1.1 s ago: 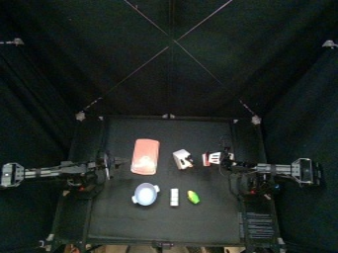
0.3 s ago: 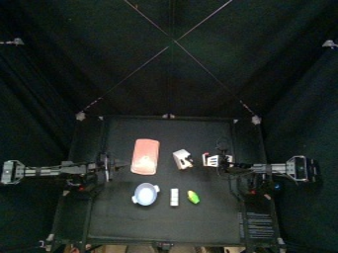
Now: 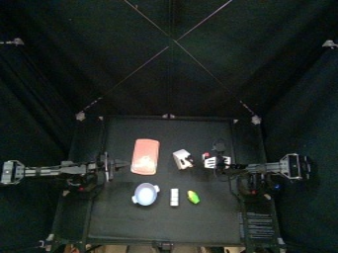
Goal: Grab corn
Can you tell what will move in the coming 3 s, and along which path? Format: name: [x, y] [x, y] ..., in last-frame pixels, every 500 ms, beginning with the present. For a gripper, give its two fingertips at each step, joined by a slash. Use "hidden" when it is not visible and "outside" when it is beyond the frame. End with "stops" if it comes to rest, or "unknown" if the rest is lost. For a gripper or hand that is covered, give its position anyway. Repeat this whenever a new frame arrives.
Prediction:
right gripper: [203, 165]/[203, 166] [204, 170]/[204, 172] [203, 183]/[206, 190] [198, 188]/[203, 198] [194, 190]/[200, 203] [191, 190]/[199, 204] [190, 190]/[198, 204]

